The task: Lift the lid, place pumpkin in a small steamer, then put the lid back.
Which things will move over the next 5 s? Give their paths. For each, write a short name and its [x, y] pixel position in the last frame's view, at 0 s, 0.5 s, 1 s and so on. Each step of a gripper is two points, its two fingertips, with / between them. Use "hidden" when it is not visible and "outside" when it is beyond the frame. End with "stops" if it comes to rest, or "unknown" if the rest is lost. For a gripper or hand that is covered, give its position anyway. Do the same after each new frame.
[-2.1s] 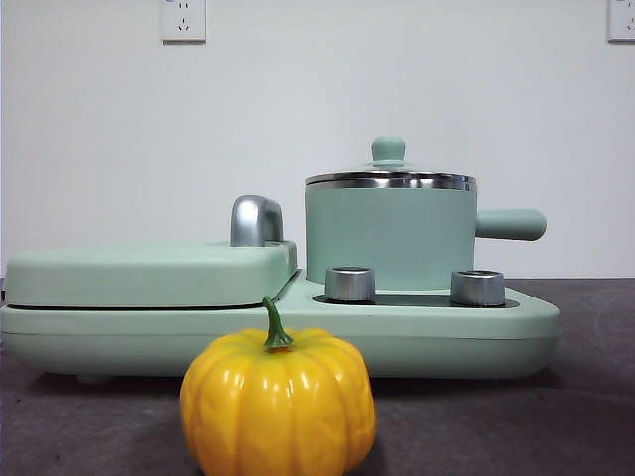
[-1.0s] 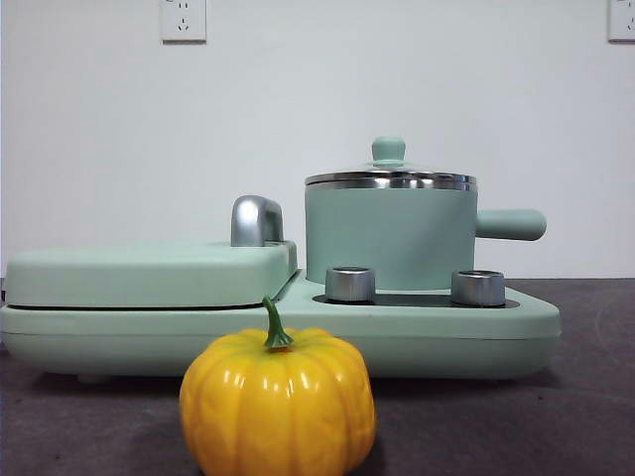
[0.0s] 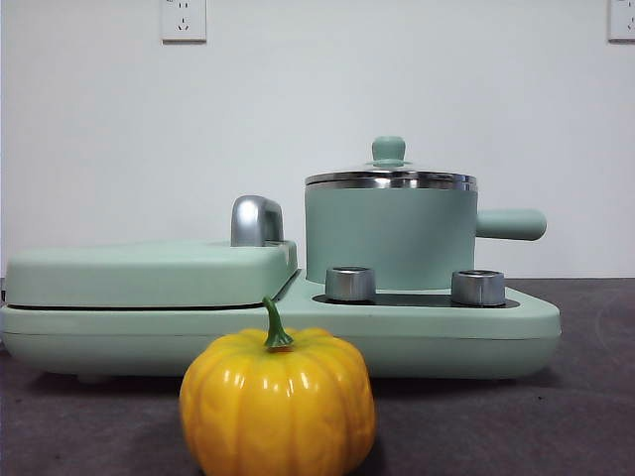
left gripper: outside outside outside [153, 17]/[173, 7] [196, 20]/[223, 6] [255, 27]/[285, 9] [316, 69]/[349, 54] [355, 103]/[389, 92] [376, 124]/[410, 113] [384, 149]/[416, 140] [389, 154]/[411, 146]
right gripper: outside outside outside [482, 24]/[499, 28] [482, 19]/[507, 25] [485, 11]/[514, 18] [492, 0]/[521, 3] stops

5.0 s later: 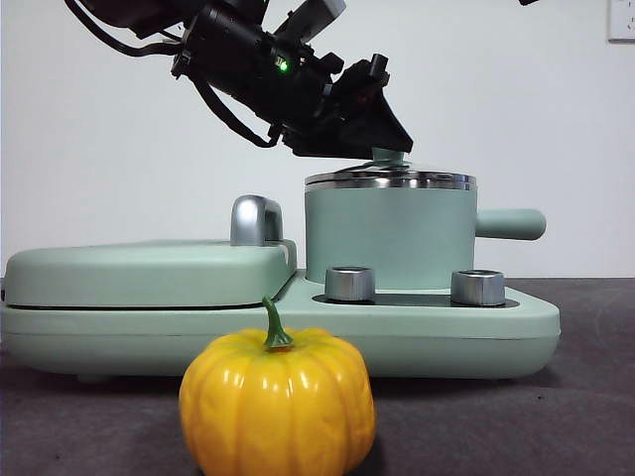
glass lid with green knob: [391, 166] [392, 165] [388, 156] [338, 105] [239, 111] [165, 87] [127, 62] [113, 44] stops
small yellow pumpkin: [278, 400] [278, 400] [278, 400] [278, 400] [278, 400] [278, 400] [278, 400] [278, 400] [278, 400] [278, 403] [304, 352]
left gripper: [389, 154]/[411, 146] [399, 152]/[408, 147] [395, 138]/[403, 132] [348, 83]/[357, 74] [256, 85]/[265, 79] [186, 58]/[197, 53] [151, 30]/[161, 26] [137, 10]/[148, 6] stops
right gripper: [493, 0]/[522, 2] [493, 0]/[522, 3] [495, 0]/[523, 6] [497, 3]/[525, 10] [479, 8]/[507, 17] [393, 54]/[417, 67] [325, 161]/[333, 176] [280, 300]/[264, 315] [275, 342]/[255, 369] [274, 379]/[258, 415] [323, 325]/[285, 352]

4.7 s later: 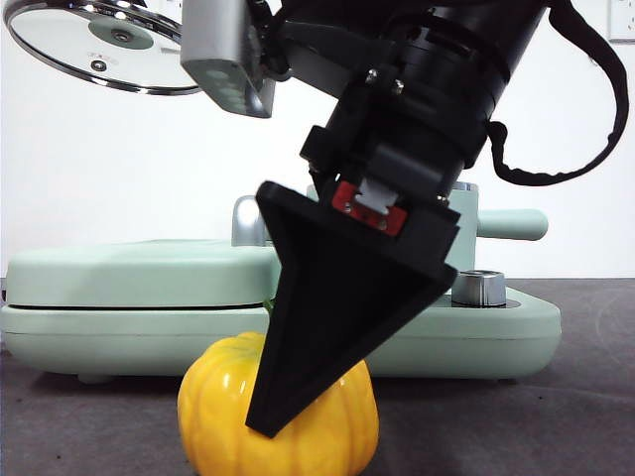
small yellow pumpkin: [278, 405] [320, 319] [405, 113] [419, 42] [400, 83] [385, 136] [382, 182] hidden hidden hidden hidden
right gripper: [273, 392]/[260, 430] [354, 282]/[300, 302] [460, 92]/[372, 80] [470, 36]/[383, 8] [443, 72]/[365, 58] [421, 123]/[351, 120] [412, 191]/[346, 193] [406, 226]/[342, 228] [405, 227]/[338, 229] [411, 163]/[349, 157] [422, 100]/[370, 85]

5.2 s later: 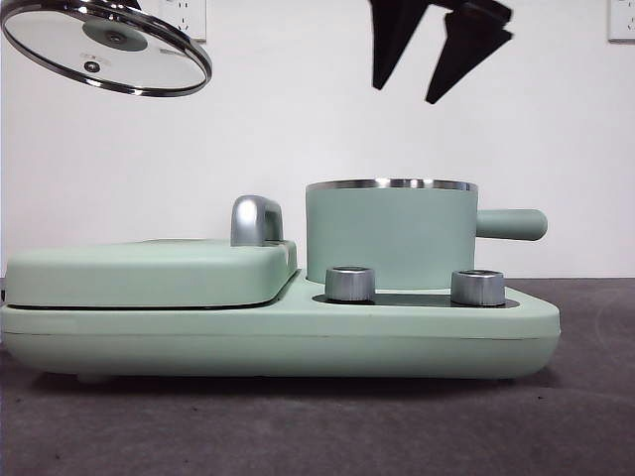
glass lid with green knob: [105, 46] [126, 52] [205, 73] [299, 107] [354, 127] [372, 143] [388, 152] [391, 161] stops
left gripper: [129, 13]/[140, 9] [150, 20]/[160, 15] [222, 44]/[231, 38] [309, 82]/[318, 75] [362, 106]/[371, 98] [381, 123]/[390, 115] [396, 133]/[405, 125] [398, 147]/[407, 140] [392, 156]/[408, 149] [334, 136]/[372, 123] [235, 101]/[275, 79]
right gripper: [431, 101]/[378, 87] [494, 98]/[437, 82] [562, 94]/[500, 73] [609, 82]/[542, 62] [625, 84]/[556, 66] [627, 86]/[558, 69] [630, 86]/[561, 70] [630, 86]/[561, 70] [630, 86]/[561, 70] [630, 86]/[561, 70] [622, 78]/[553, 61]

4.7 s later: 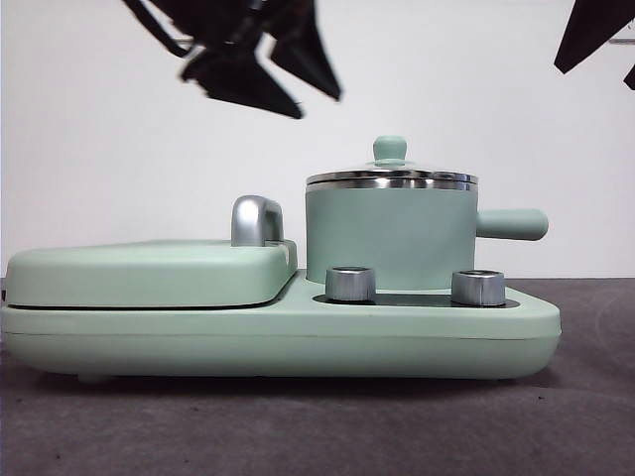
left gripper: [301, 114]/[339, 94] [177, 89]/[218, 66] [74, 79]/[119, 53] [33, 93]/[66, 73] [32, 100]/[41, 92] [30, 102]/[37, 95] outside outside outside outside outside
right gripper: [629, 86]/[561, 69] [615, 71]/[546, 54] [606, 61]/[537, 44] [598, 61]/[549, 48] [579, 57]/[566, 52] [571, 52]/[564, 48] [571, 52]/[564, 48] [571, 52]/[564, 48] [571, 52]/[564, 48] [573, 50]/[565, 46] outside

